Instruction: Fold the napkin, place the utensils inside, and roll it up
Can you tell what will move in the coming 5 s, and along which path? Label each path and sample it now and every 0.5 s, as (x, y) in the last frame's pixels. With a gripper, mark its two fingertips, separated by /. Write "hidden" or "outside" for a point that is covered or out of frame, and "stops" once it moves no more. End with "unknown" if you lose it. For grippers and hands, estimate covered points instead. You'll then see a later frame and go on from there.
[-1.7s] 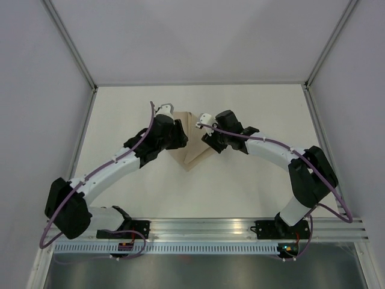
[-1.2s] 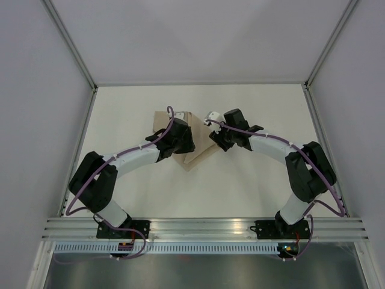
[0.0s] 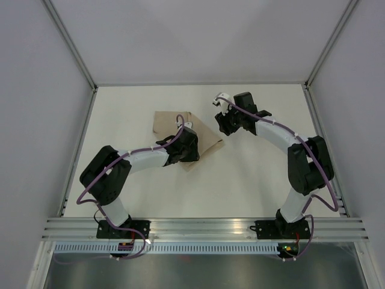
beige cloth napkin: (186, 138) (186, 138) (188, 138) (192, 139) (195, 140) stops
robot's left gripper: (192, 157)/(199, 157) (192, 157)/(199, 157) (192, 158)/(199, 158) (191, 161)/(198, 161) (186, 160)/(193, 161) (186, 155)/(193, 157) (175, 140)/(184, 140) (165, 138)/(174, 138) (160, 142)/(170, 141) stops
robot's right gripper: (220, 130)/(226, 124) (216, 133)/(220, 129) (220, 139)/(224, 136) (222, 146)/(226, 142) (220, 162)/(223, 158) (224, 158)/(227, 153) (224, 144)/(228, 138) (208, 157)/(211, 148) (197, 163)/(200, 151) (193, 168)/(196, 155) (196, 170)/(198, 159)

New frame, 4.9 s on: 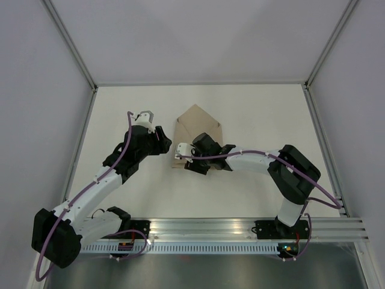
robot's left gripper: (160, 142)/(170, 141) (160, 141)/(171, 140) (161, 141)/(171, 141) (160, 141)/(171, 141) (160, 140)/(171, 140) (162, 141)/(172, 141) (162, 141)/(172, 141) (163, 142)/(174, 143) (162, 141)/(172, 142) (156, 134)/(166, 133) (156, 123)/(162, 124)
robot's right gripper: (195, 169)/(198, 158) (196, 170)/(198, 160) (192, 166)/(194, 158) (191, 166)/(193, 158) (190, 168)/(192, 157) (190, 169)/(193, 158) (191, 166)/(194, 155) (190, 166)/(193, 157) (189, 163)/(190, 160) (191, 160)/(191, 159) (191, 160)/(191, 159)

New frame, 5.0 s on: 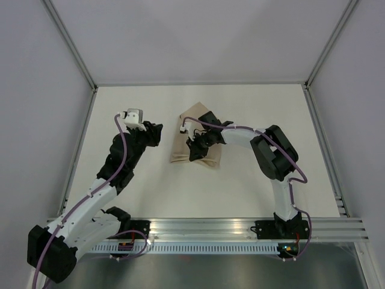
robot's left gripper: (156, 123)/(162, 124) (173, 131)/(178, 134) (168, 127)/(176, 132) (160, 123)/(170, 126) (158, 123)/(168, 126) (159, 124)/(169, 127) (161, 125)/(170, 128) (161, 126)/(170, 128) (162, 122)/(171, 124) (162, 120)/(171, 123) (159, 121)/(168, 124)
robot's right gripper: (191, 160)/(191, 159) (192, 161)/(192, 160) (196, 165)/(199, 159) (202, 166)/(205, 157) (212, 170)/(214, 158) (211, 168)/(212, 154) (210, 168)/(212, 153) (210, 164)/(211, 155) (209, 162)/(209, 155) (209, 160)/(209, 159) (210, 159)/(210, 158)

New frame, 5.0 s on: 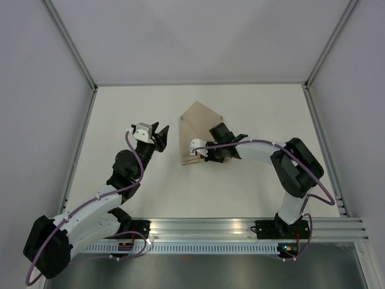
beige cloth napkin: (204, 135) (204, 135) (204, 135) (204, 136) (205, 136) (205, 137) (205, 137) (206, 137) (206, 138) (207, 140) (208, 142)
robot's left gripper: (159, 122)/(168, 125) (174, 126)/(183, 132) (185, 140)/(193, 150) (200, 150)/(206, 162) (205, 154)/(208, 167) (206, 152)/(207, 163) (206, 155)/(206, 163) (207, 162)/(207, 162) (208, 163)/(208, 163) (210, 165)/(210, 165) (211, 167)/(211, 167)
robot's right gripper: (210, 159)/(210, 158) (209, 159)/(209, 158) (209, 159)/(209, 159) (209, 159)/(209, 159) (209, 160)/(209, 160) (209, 161)/(209, 161) (210, 161)/(210, 161) (210, 161)/(210, 161) (212, 164)/(212, 160) (218, 150)/(221, 144) (235, 136)/(239, 130)

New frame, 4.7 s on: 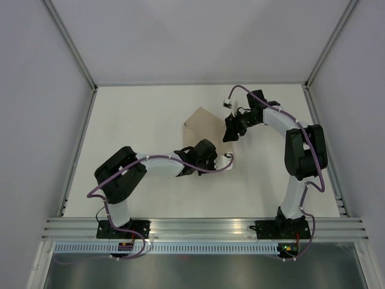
robot's left gripper: (211, 166)/(211, 166) (212, 167)/(212, 167) (212, 167)/(212, 167) (213, 169)/(213, 169) (212, 170)/(212, 170) (210, 170)/(210, 170) (209, 169)/(210, 170) (205, 156)/(207, 159) (190, 136)/(194, 139) (187, 135)/(193, 139) (202, 151)/(207, 158)
robot's right gripper: (223, 140)/(227, 135) (238, 147)/(242, 139) (228, 169)/(231, 155) (219, 177)/(219, 161) (215, 176)/(214, 163) (213, 171)/(212, 165) (212, 169)/(212, 168) stops

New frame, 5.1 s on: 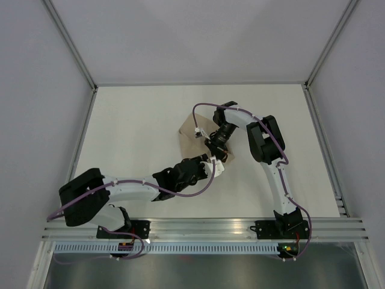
beige cloth napkin: (205, 143) (205, 143) (205, 143) (205, 143) (206, 142) (206, 142) (210, 144) (215, 146) (214, 150) (212, 154) (211, 157)
robot's left gripper: (205, 157)/(209, 164) (210, 163)/(213, 173) (210, 160)/(213, 170) (209, 160)/(212, 168) (211, 166)/(212, 167) (213, 166)/(213, 167) (216, 166)/(216, 167) (219, 170)/(219, 170) (218, 175)/(219, 175) (217, 179)/(217, 179) (217, 180)/(217, 180)
robot's right gripper: (214, 166)/(214, 166) (214, 166)/(214, 166) (214, 166)/(214, 166) (213, 166)/(213, 166) (213, 166)/(213, 166) (214, 166)/(214, 166) (215, 161)/(216, 155) (227, 144)/(230, 137) (230, 172)/(231, 158) (224, 179)/(222, 164) (222, 184)/(219, 171)

